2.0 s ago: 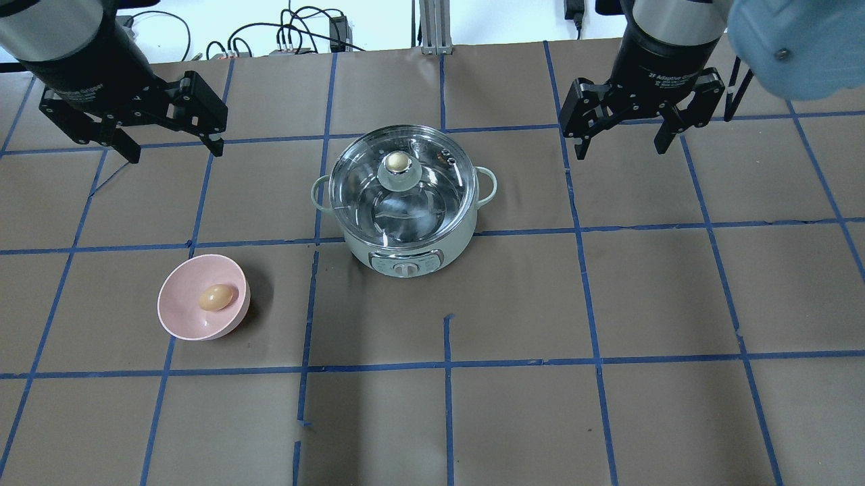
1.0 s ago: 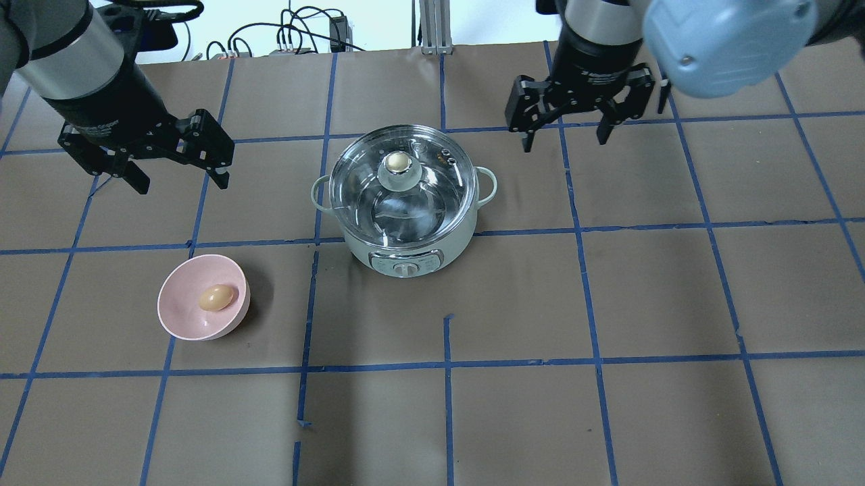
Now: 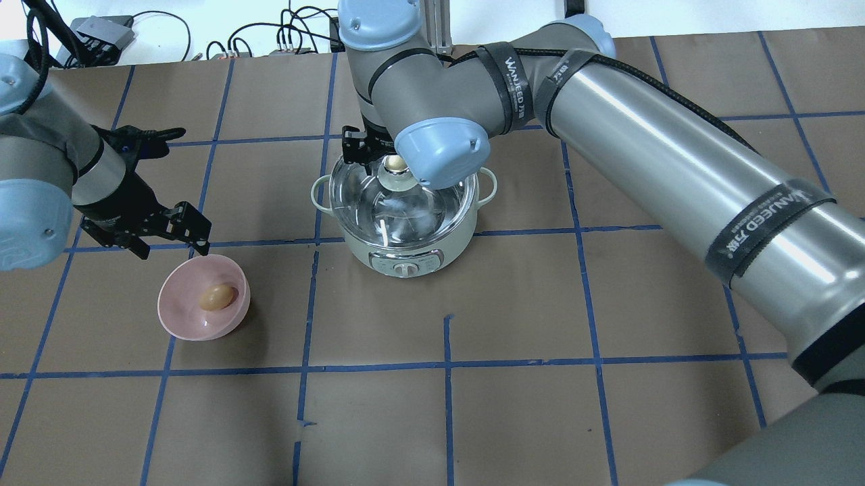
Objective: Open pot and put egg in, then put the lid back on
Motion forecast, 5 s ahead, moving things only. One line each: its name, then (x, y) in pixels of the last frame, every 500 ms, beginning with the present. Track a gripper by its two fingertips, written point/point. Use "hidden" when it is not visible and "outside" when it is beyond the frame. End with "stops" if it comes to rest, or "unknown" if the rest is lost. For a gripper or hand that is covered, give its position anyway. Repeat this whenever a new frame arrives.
glass pot lid: (403, 185) (403, 185) (437, 183) (476, 181) (516, 178) (604, 174) (606, 154) (609, 159) stops
brown egg: (216, 297) (216, 297) (216, 297) (216, 297) (216, 297) (219, 293) (220, 293) (219, 293) (217, 293) (206, 313) (201, 319)
robot's left gripper: (151, 253)/(206, 249) (160, 274)/(212, 271) (175, 290)/(224, 290) (182, 299)/(228, 306) (183, 297)/(227, 309) (187, 294)/(228, 309) (184, 297)/(224, 314) (185, 298)/(225, 315) (186, 306)/(226, 324) stops
robot's right gripper: (375, 170)/(430, 169) (374, 169)/(427, 168) (382, 171)/(416, 171) (398, 170)/(428, 170) (500, 153)/(535, 152) (598, 150)/(636, 148) (593, 131)/(631, 129) stops

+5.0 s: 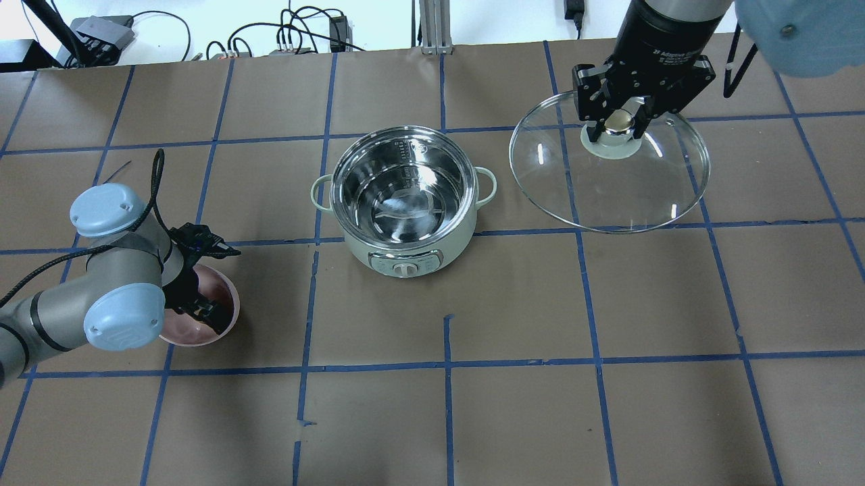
brown egg: (201, 319) (203, 321) (199, 321) (197, 319) (197, 318) (192, 294) (190, 257) (229, 200) (290, 190) (351, 179) (363, 187)
robot's left gripper: (184, 311)/(223, 329) (187, 308)/(223, 325) (192, 308)/(223, 323) (199, 312)/(219, 321) (199, 311)/(219, 320) (192, 294)/(212, 304) (187, 255)/(210, 261) (224, 196)/(251, 197) (306, 171)/(333, 169) (344, 178)/(370, 175) (356, 183)/(382, 181)

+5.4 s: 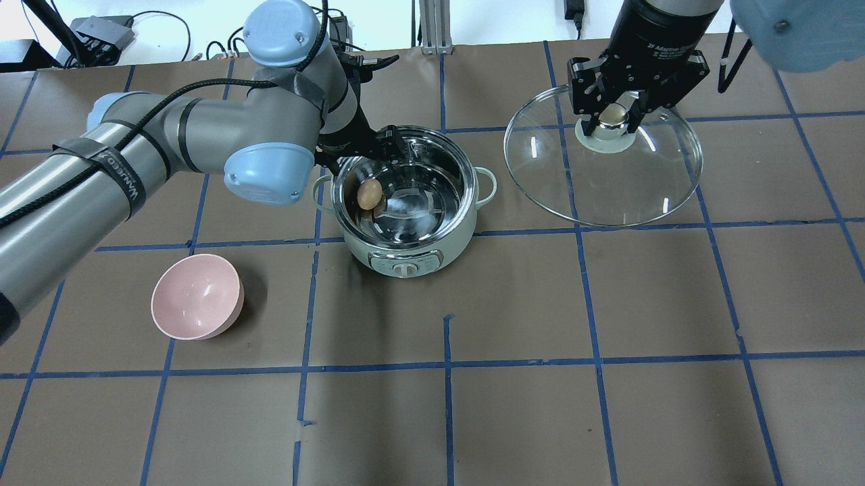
glass pot lid: (603, 154) (562, 143) (459, 155) (409, 171) (402, 180) stops
robot's left gripper: (338, 168)/(386, 164) (260, 152)/(317, 149) (161, 168)/(231, 172) (155, 172)/(228, 174) (144, 158)/(218, 159) (138, 156)/(214, 153) (140, 159)/(216, 155) (143, 164)/(218, 160) stops
robot's right gripper: (589, 130)/(628, 128) (552, 121)/(589, 118) (432, 130)/(466, 131) (393, 153)/(423, 153) (385, 166)/(415, 165) (386, 170)/(416, 167) (387, 173)/(417, 170) (387, 173)/(416, 170) (387, 173)/(416, 171) (378, 165)/(431, 162) (449, 129)/(511, 122)

